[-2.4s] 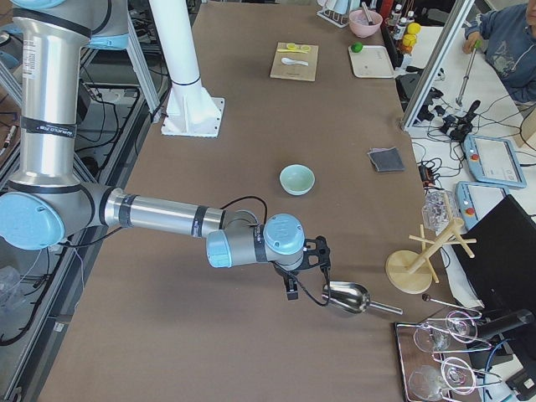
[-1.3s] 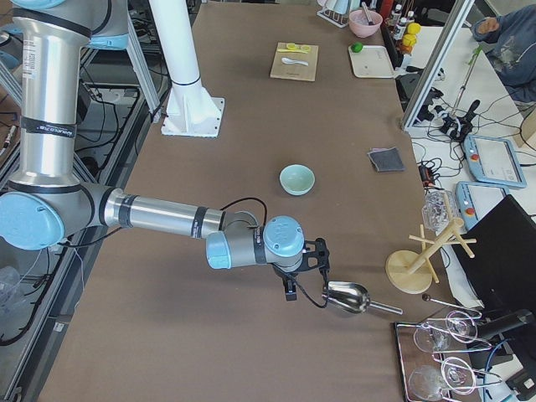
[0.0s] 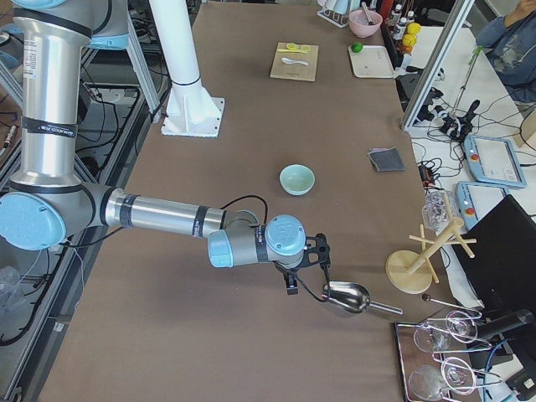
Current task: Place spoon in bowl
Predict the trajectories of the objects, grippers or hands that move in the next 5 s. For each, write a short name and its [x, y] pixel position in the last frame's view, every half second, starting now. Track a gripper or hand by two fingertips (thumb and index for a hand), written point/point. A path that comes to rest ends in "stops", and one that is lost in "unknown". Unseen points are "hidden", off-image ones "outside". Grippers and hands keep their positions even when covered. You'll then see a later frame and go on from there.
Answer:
mint green bowl: [296, 179] [296, 179] [296, 179] [296, 179] [296, 179] [297, 175] [298, 164] [296, 139] [294, 124] [289, 120] [286, 117]
left gripper: [292, 294]/[291, 280] [303, 261]/[302, 248] [313, 228]/[314, 217] [313, 206]/[314, 196] [305, 192]/[307, 184] [305, 189]/[306, 184] [303, 179]/[304, 176] [297, 154]/[298, 151] [292, 138]/[293, 135] [287, 133]/[288, 129] [285, 134]/[287, 129]
right gripper: outside outside [305, 19]/[306, 15] [306, 24]/[307, 20] [308, 32]/[308, 27] [309, 37]/[309, 32] [307, 43]/[308, 39] [303, 55]/[303, 51] [300, 63]/[301, 60] [300, 66]/[301, 63] [300, 74]/[300, 72]
human hand: [533, 8]/[534, 2] [533, 7]/[534, 2] [533, 7]/[534, 2] [531, 9]/[534, 5] [529, 13]/[534, 10] [531, 13]/[534, 11] [532, 14]/[534, 11] [532, 15]/[534, 11] [531, 16]/[534, 14] [529, 17]/[533, 18] [527, 19]/[533, 22]

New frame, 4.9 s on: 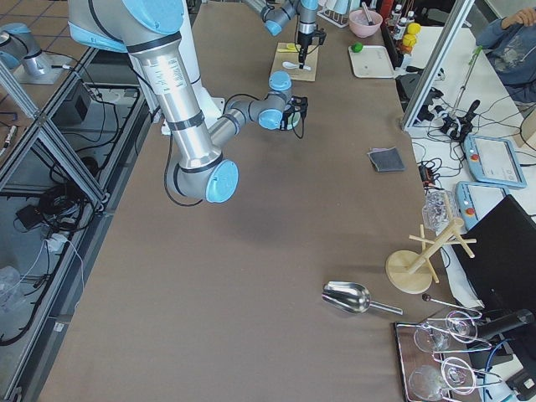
white spoon: [296, 66] [291, 85] [286, 104] [289, 111] [293, 116] stops
left gripper: [283, 130]/[285, 125] [291, 145]/[292, 138] [299, 159]/[300, 152] [303, 189]/[303, 180] [306, 222]/[305, 211] [303, 252]/[302, 239] [298, 281]/[297, 267] [300, 290]/[299, 275] [303, 293]/[302, 278] [305, 291]/[304, 276] [307, 290]/[306, 275]
right gripper: [301, 69]/[301, 66] [298, 87]/[298, 85] [294, 106]/[294, 103] [299, 89]/[299, 85] [305, 66]/[305, 61] outside outside outside outside outside outside
human hand: [527, 18]/[533, 22] [527, 19]/[532, 23] [527, 20]/[532, 23] [525, 22]/[531, 25] [524, 24]/[529, 27] [521, 29]/[523, 34] [517, 35]/[514, 43] [515, 38]/[512, 48] [514, 42]/[511, 51] [515, 45]/[512, 54] [516, 47]/[513, 56]

